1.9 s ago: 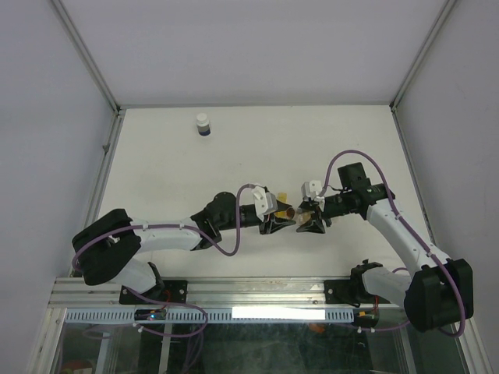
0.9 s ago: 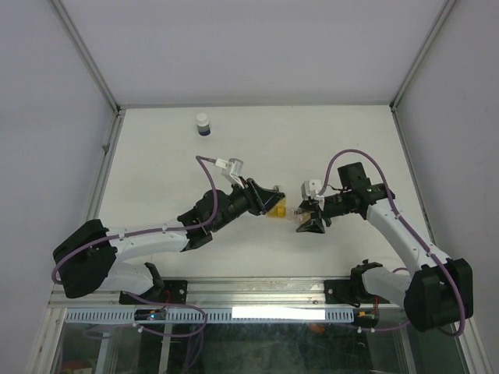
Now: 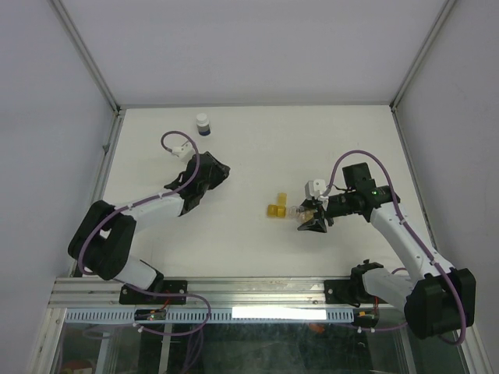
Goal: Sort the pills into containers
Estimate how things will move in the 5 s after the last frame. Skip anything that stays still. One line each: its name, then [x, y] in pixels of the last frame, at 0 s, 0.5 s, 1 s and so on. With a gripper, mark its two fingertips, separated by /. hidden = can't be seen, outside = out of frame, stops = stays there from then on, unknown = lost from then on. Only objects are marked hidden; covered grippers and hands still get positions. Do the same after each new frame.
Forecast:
clear pill bottle: [302, 213] [302, 213] [302, 213] [310, 195] [336, 132] [342, 137] [348, 141] [344, 155] [341, 160] [338, 161] [325, 174]
robot's left gripper: [220, 173]/[226, 168] [211, 168]/[217, 162] [210, 172]/[226, 157] [238, 167]/[248, 172] [233, 163]/[241, 179] [228, 169]/[235, 186] [242, 172]/[247, 178] [259, 177]/[263, 177] [269, 194]/[271, 194] [271, 215]/[274, 215] [258, 202]/[267, 205]
robot's right gripper: [297, 227]/[296, 212] [298, 227]/[296, 212] [298, 226]/[296, 211] [302, 213]/[304, 198] [319, 137]/[327, 127] [322, 143]/[328, 128] [337, 139]/[342, 123] [328, 160]/[333, 147] [326, 165]/[332, 152] [325, 167]/[330, 155] [313, 185]/[317, 170]

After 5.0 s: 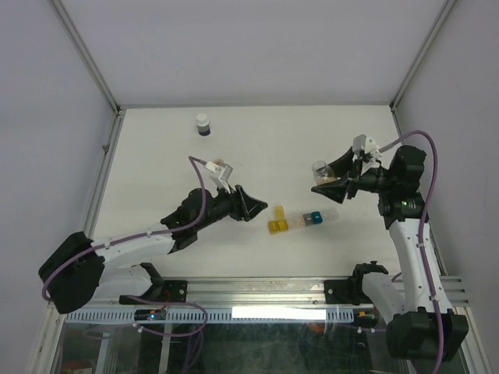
clear pill bottle: [324, 175] [301, 198] [299, 208] [295, 212] [293, 215] [291, 218] [294, 213] [305, 198] [301, 172] [302, 190] [295, 209]
robot's left gripper: [257, 200]/[267, 204] [229, 169]/[250, 188] [217, 164]/[243, 179] [214, 164]/[241, 180] [213, 164]/[240, 180] [212, 165]/[239, 180] [211, 166]/[238, 181] [210, 166]/[237, 180] [220, 171]/[242, 190] [230, 179]/[250, 198] [217, 174]/[242, 189]
robot's right gripper: [312, 186]/[315, 172] [294, 212]/[294, 198] [296, 222]/[296, 208] [298, 226]/[296, 213] [298, 231]/[297, 217] [296, 230]/[294, 216] [294, 232]/[292, 219] [301, 221]/[301, 207] [292, 184]/[292, 170] [297, 200]/[298, 184] [294, 225]/[294, 211]

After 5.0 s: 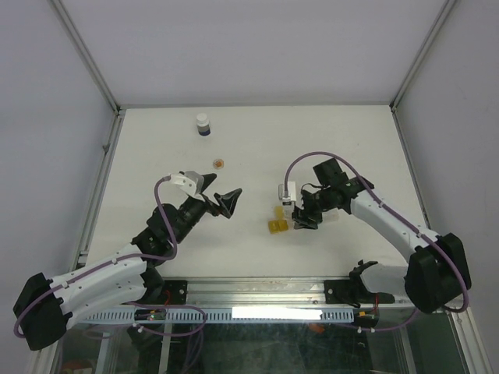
clear pill bottle: [295, 210] [292, 216] [292, 217] stops
robot's right gripper: [294, 226]/[294, 212] [298, 229]/[298, 216] [299, 229]/[299, 216] [298, 231]/[298, 217] [298, 232]/[297, 219] [298, 235]/[297, 221] [299, 233]/[298, 220] stops

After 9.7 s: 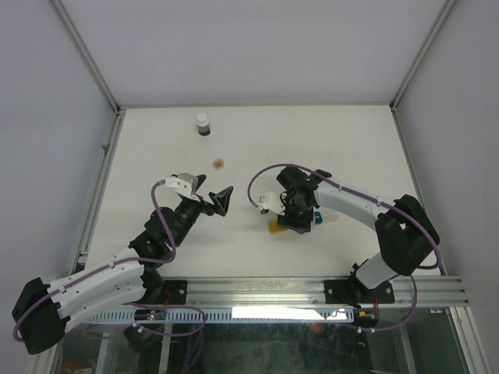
clear pill bottle: [287, 220] [287, 220] [288, 220] [295, 210] [297, 183] [311, 182] [315, 183] stops
robot's left gripper: [205, 175]/[232, 186] [205, 175]/[232, 186] [205, 175]/[232, 186] [205, 175]/[231, 185] [211, 172]/[235, 180] [209, 158]/[232, 159] [210, 160]/[229, 162] [208, 163]/[223, 166] [211, 160]/[224, 162] [213, 162]/[225, 164] [219, 164]/[227, 165]
robot's right gripper: [300, 231]/[300, 218] [300, 234]/[301, 221] [301, 232]/[301, 219] [300, 229]/[301, 216] [288, 190]/[292, 177] [302, 194]/[303, 178] stops

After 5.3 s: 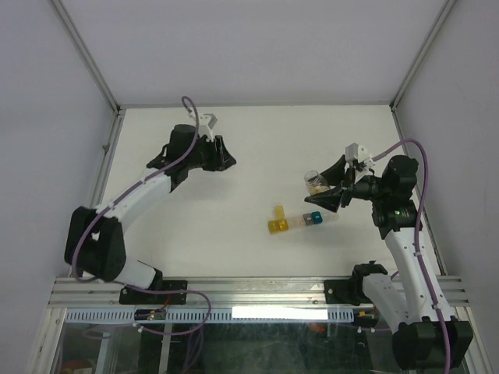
clear pill bottle: [317, 184] [314, 192] [295, 204] [294, 204] [295, 203] [296, 204] [297, 207] [298, 203] stops
small orange bottle cap: hidden [263, 186] [270, 192] [280, 197] [285, 196] [287, 197] [288, 200] [289, 198] [289, 196] stops
robot's left gripper: [227, 161]/[235, 162] [262, 183]/[263, 186] [271, 190]/[271, 193] [279, 195]/[280, 198] [283, 194]/[286, 197] [284, 193]/[288, 197] [290, 199]/[290, 209] [293, 196]/[290, 224] [271, 186]/[279, 212] [274, 180]/[284, 194] [287, 186]/[295, 194]
robot's right gripper: [305, 196]/[307, 181] [302, 203]/[305, 187] [288, 216]/[289, 200] [286, 216]/[287, 200] [287, 214]/[289, 199] [287, 213]/[290, 199] [289, 221]/[291, 207] [291, 214]/[292, 200] stops

